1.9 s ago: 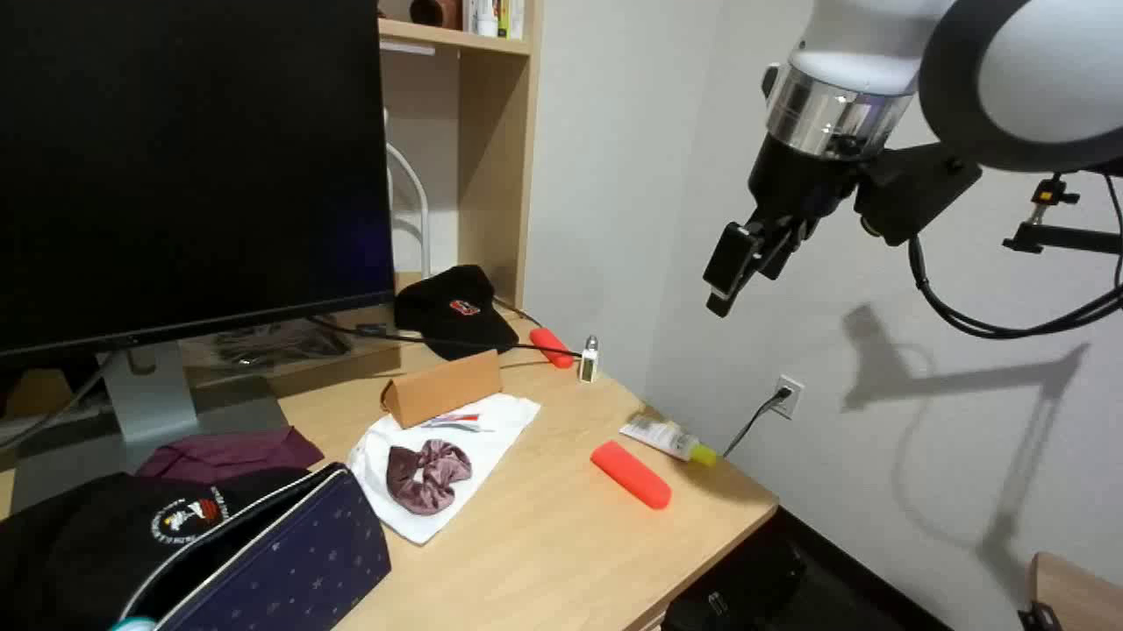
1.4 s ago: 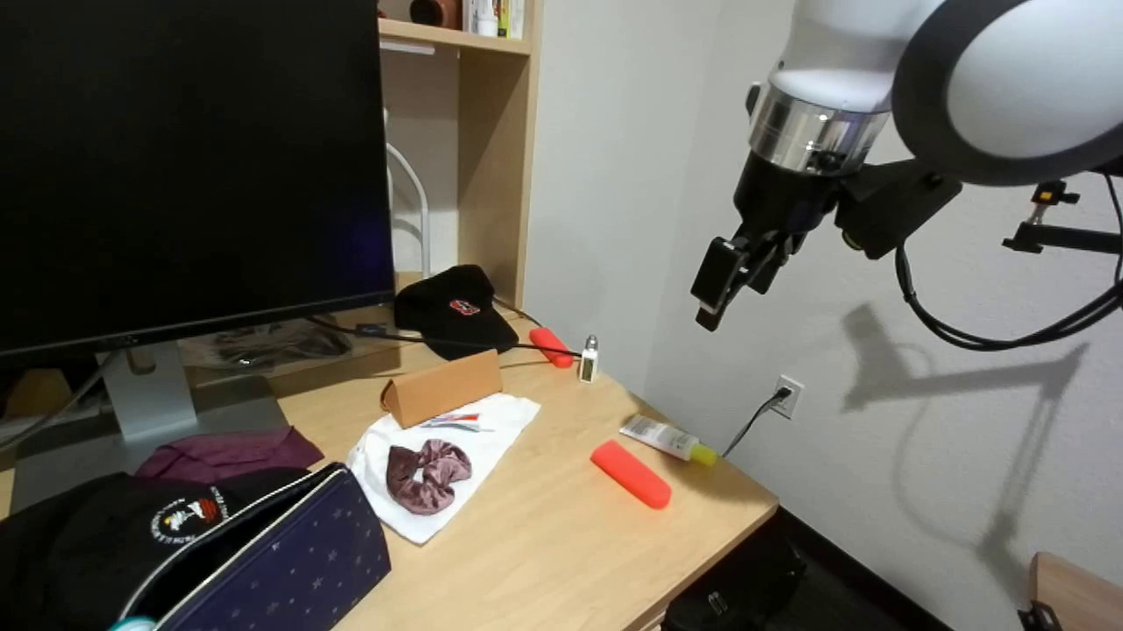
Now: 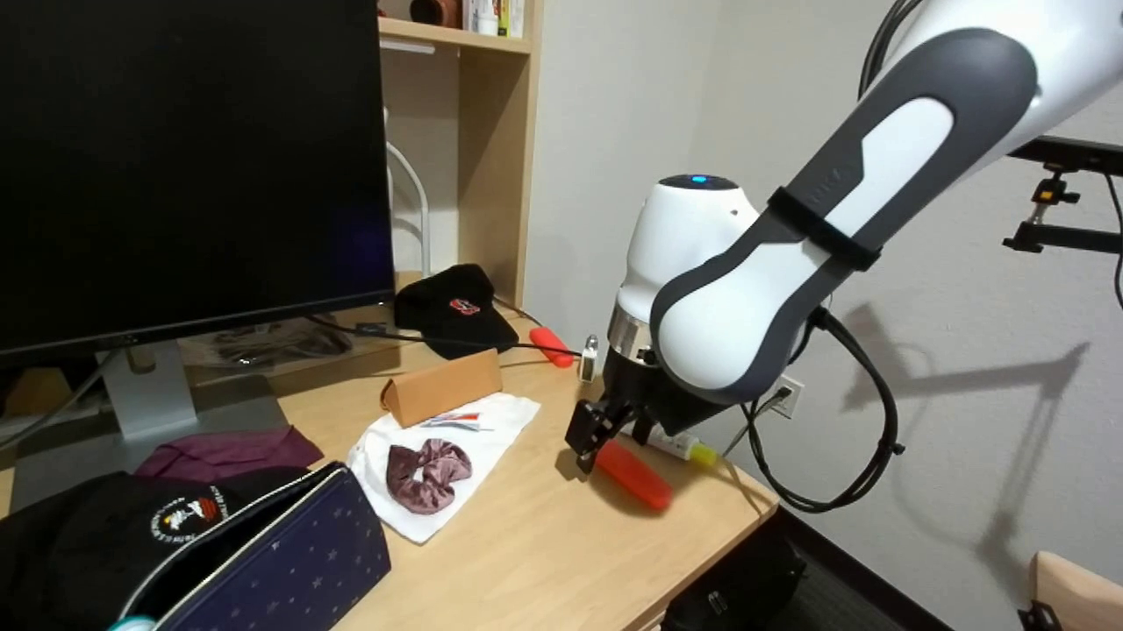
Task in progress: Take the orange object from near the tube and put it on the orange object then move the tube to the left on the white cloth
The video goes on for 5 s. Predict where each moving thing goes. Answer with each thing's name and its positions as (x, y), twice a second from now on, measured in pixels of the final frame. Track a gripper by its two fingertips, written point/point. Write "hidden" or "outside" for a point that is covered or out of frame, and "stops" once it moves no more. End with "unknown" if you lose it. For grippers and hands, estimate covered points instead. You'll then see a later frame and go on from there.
orange plastic case: (630, 475) (630, 473) (630, 463) (626, 412) (621, 361) (613, 319) (587, 309) (573, 306) (570, 312) (564, 316) (556, 324)
gripper: (637, 442)/(586, 467) (625, 446)/(592, 467) (617, 437)/(596, 452) (619, 345)/(599, 359) (617, 320)/(597, 332) (603, 297)/(583, 307) (572, 287)/(552, 295) (570, 286)/(551, 294) (563, 296)/(545, 304) (561, 295)/(542, 303) (556, 306)/(536, 312)

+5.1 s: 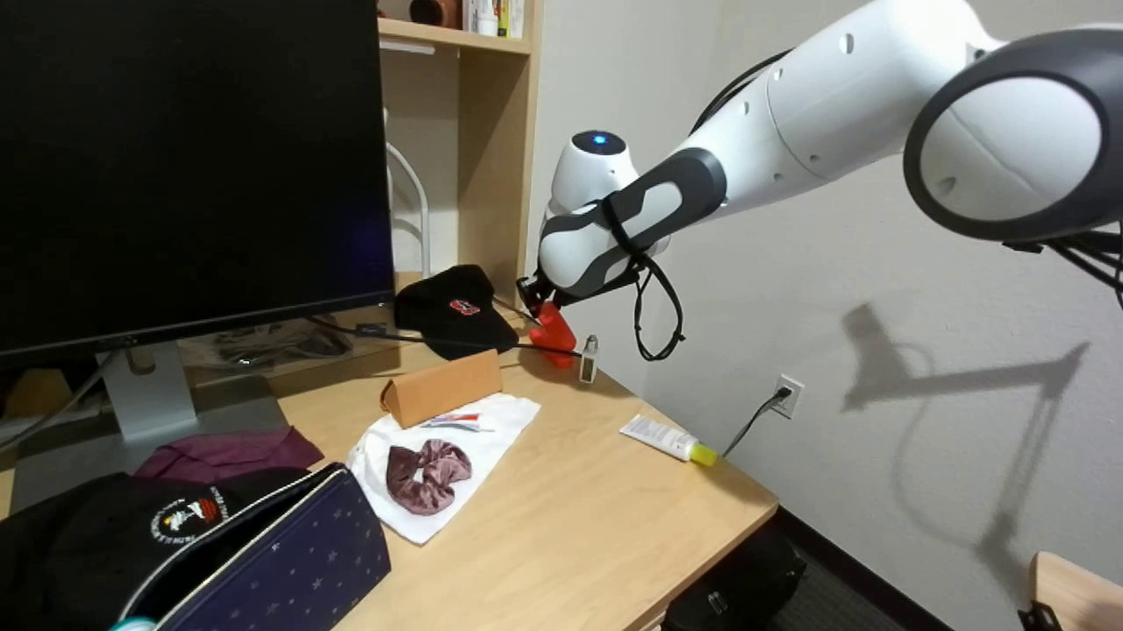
gripper: (555, 307)/(535, 314) (554, 311)/(534, 316) (554, 318)/(533, 322) (552, 323)/(531, 328) (558, 326)/(535, 332) (571, 318)/(528, 327) (580, 257)/(536, 267) (597, 203)/(552, 215) (633, 207)/(586, 221) (675, 281)/(630, 304) (694, 293)/(651, 323)

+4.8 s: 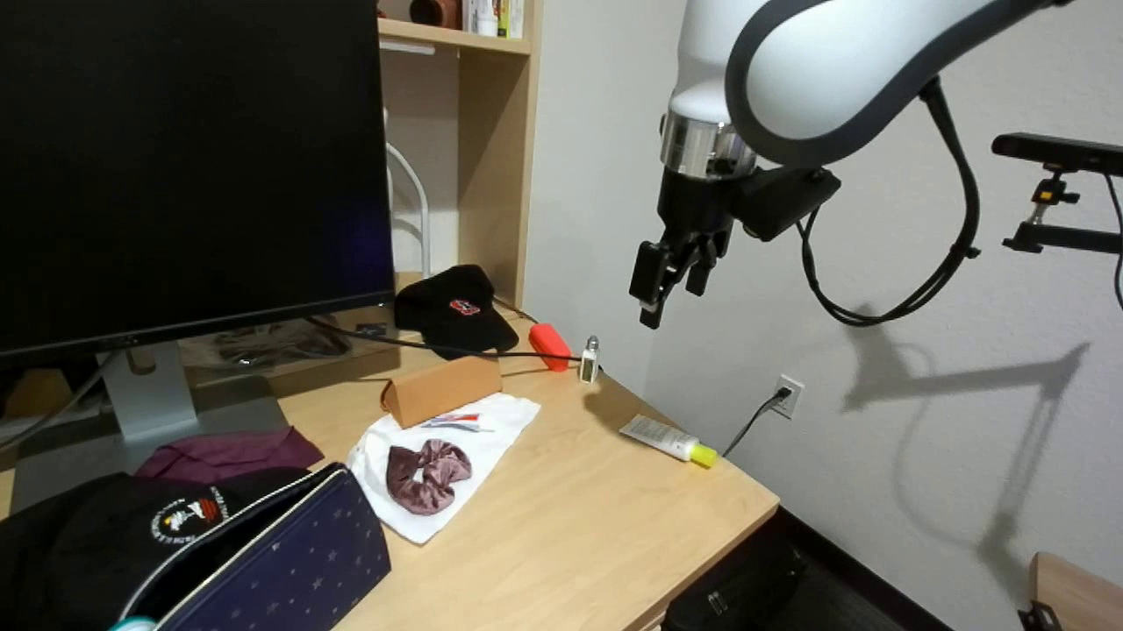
white tube with yellow cap: (667, 440) (667, 440) (667, 440) (667, 440) (667, 440) (667, 440) (667, 435) (655, 426) (602, 414) (553, 402) (511, 391)
gripper: (693, 293)/(651, 323) (695, 303)/(654, 335) (711, 346)/(670, 379) (713, 410)/(671, 442) (708, 436)/(667, 467) (719, 437)/(684, 461) (708, 450)/(694, 460) (695, 445)/(685, 452) (645, 428)/(635, 437) (607, 421)/(597, 432) (559, 411)/(549, 422)

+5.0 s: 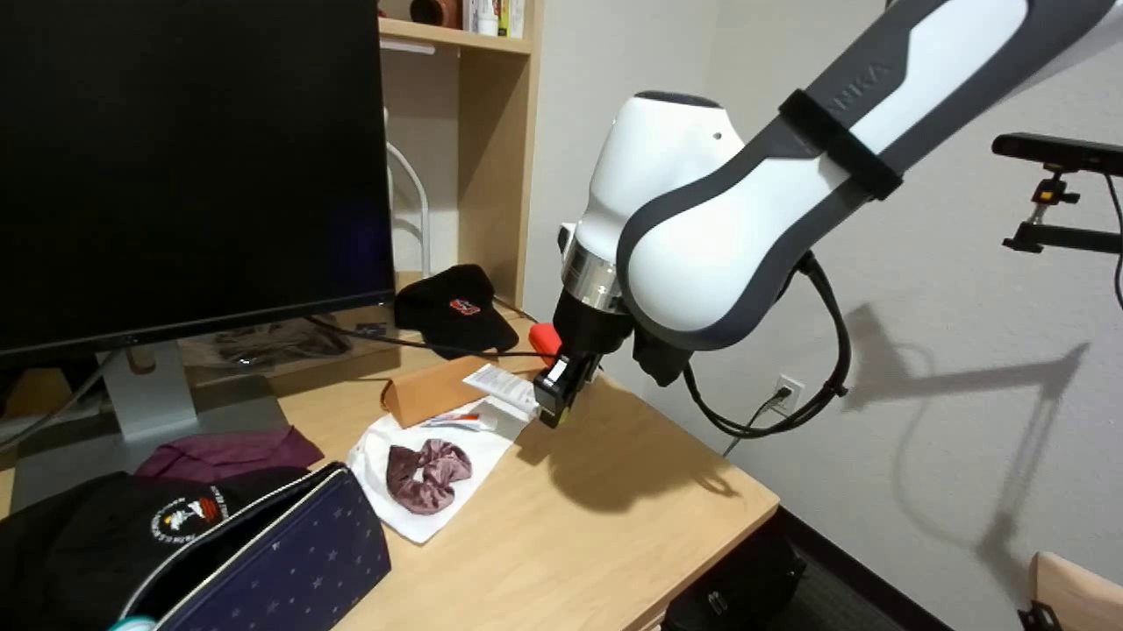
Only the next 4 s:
white tube with yellow cap: (511, 391) (513, 396) (478, 425) (461, 435) stops
gripper: (559, 411)/(549, 422) (563, 414)/(553, 424) (525, 445)/(516, 456) (509, 445)/(499, 459) (510, 420)/(486, 456) (550, 382)/(516, 427) (650, 363)/(607, 408) (732, 372)/(683, 415) (736, 403)/(683, 431)

